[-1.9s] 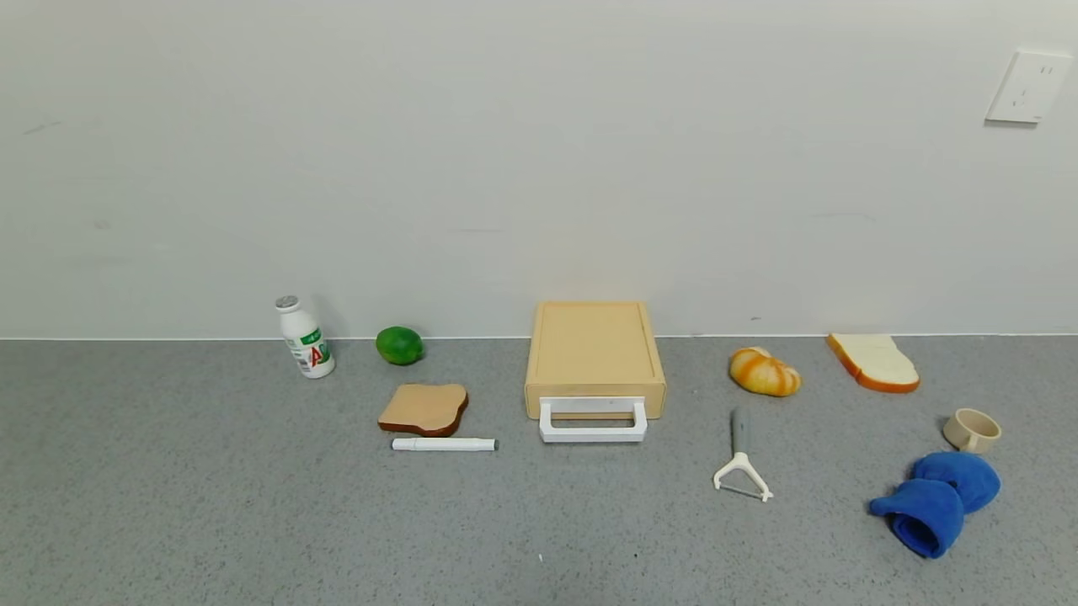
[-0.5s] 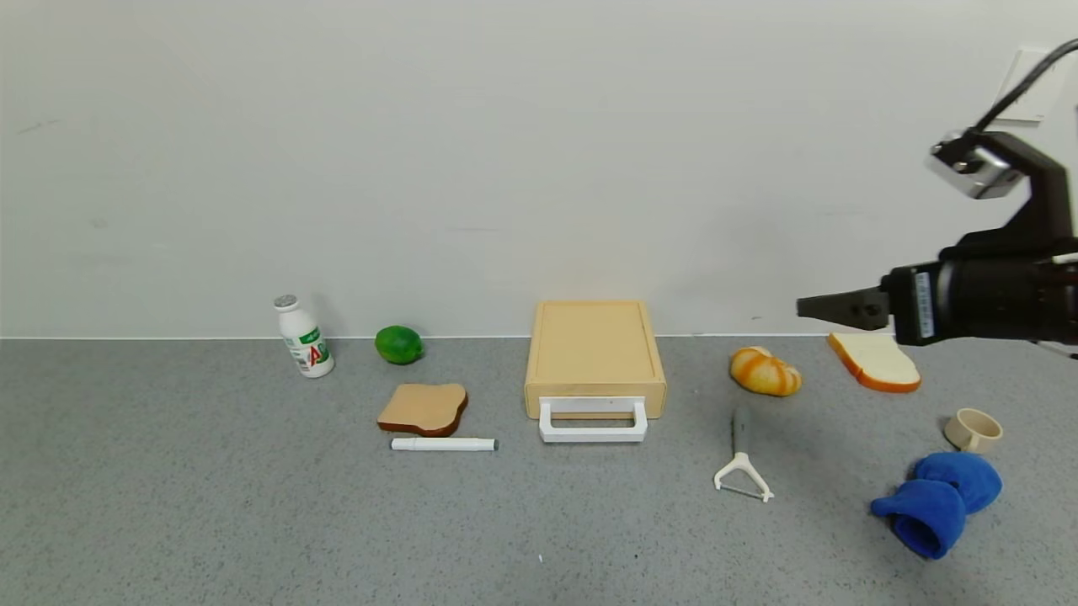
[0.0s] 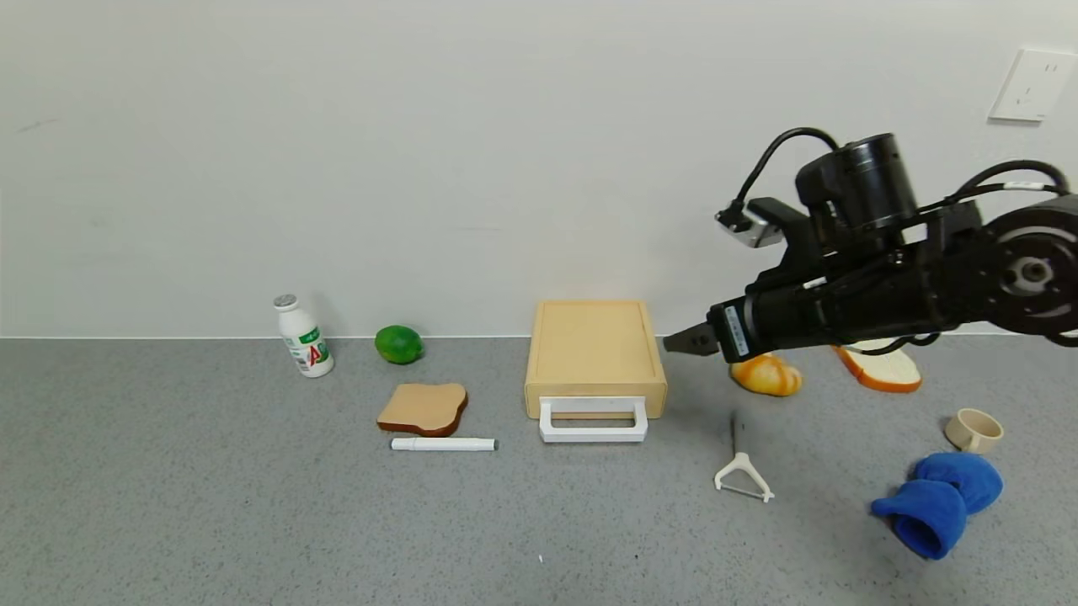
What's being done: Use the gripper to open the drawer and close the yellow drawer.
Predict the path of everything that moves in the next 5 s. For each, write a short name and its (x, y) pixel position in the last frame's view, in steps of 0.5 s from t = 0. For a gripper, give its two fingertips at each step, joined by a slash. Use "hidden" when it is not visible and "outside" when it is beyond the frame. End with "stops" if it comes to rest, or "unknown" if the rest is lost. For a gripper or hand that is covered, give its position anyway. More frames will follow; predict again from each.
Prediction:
yellow drawer with white handle: (595, 374) (595, 374) (595, 374) (595, 374) (595, 374) (595, 374) (595, 374) (595, 374) (595, 380) (596, 387) (596, 399)
robot's right gripper: (668, 345)/(734, 323) (613, 395)/(669, 362) (604, 403)/(632, 385) (608, 402)/(611, 400) (584, 415)/(587, 413) (559, 412)/(562, 410) (558, 417)/(562, 416) (563, 417)/(566, 416) (564, 426)/(567, 425) (571, 444)/(574, 443) (570, 463)/(574, 462)

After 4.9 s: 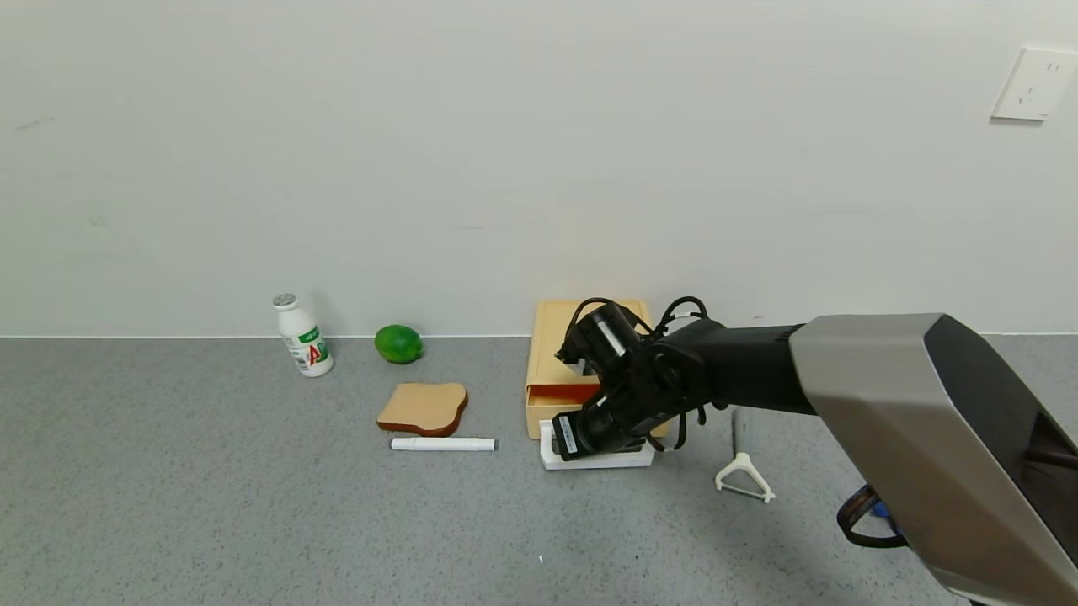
yellow drawer with white handle: (596, 394) (596, 412) (597, 431) (599, 453) (601, 470) stops
robot's right gripper: (571, 458)/(574, 457) (566, 479)/(570, 478) (561, 504)/(565, 504) (560, 537)/(565, 537) (563, 568)/(568, 567) (562, 558)/(567, 557) (592, 519)/(597, 517) (698, 458)/(700, 456) (792, 431)/(794, 429) (797, 437)/(799, 435) (750, 488)/(753, 486)

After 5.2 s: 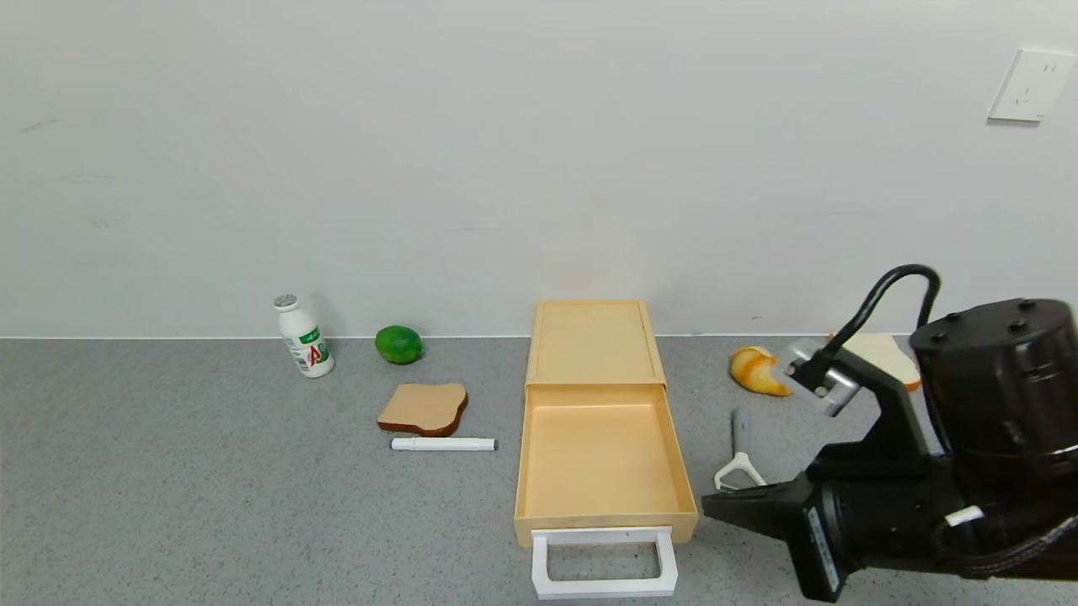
yellow drawer with white handle: (603, 476) (603, 476) (603, 476) (603, 474) (601, 469) (600, 463) (597, 451) (598, 431) (596, 409) (595, 391) (595, 378)
robot's right gripper: (708, 509)/(711, 506) (622, 560)/(627, 557) (604, 560)/(609, 558) (599, 552)/(603, 550) (606, 542)/(611, 540) (604, 525)/(608, 524) (603, 501)/(608, 501) (607, 475)/(611, 474) (605, 446)/(609, 446) (598, 424)/(601, 424) (598, 410)/(602, 410)

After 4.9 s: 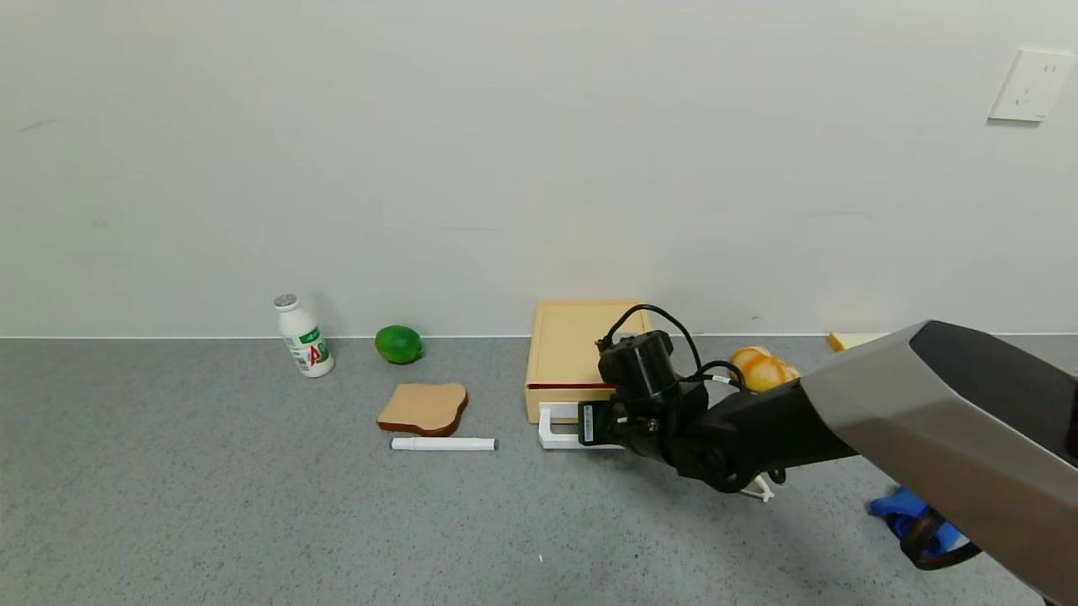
robot's right gripper: (597, 412)/(601, 412) (601, 405)/(605, 405) (605, 398)/(608, 397) (642, 392)/(646, 391) (742, 394)/(746, 393) (797, 441)/(841, 425) (921, 484)/(989, 463) outside outside outside outside

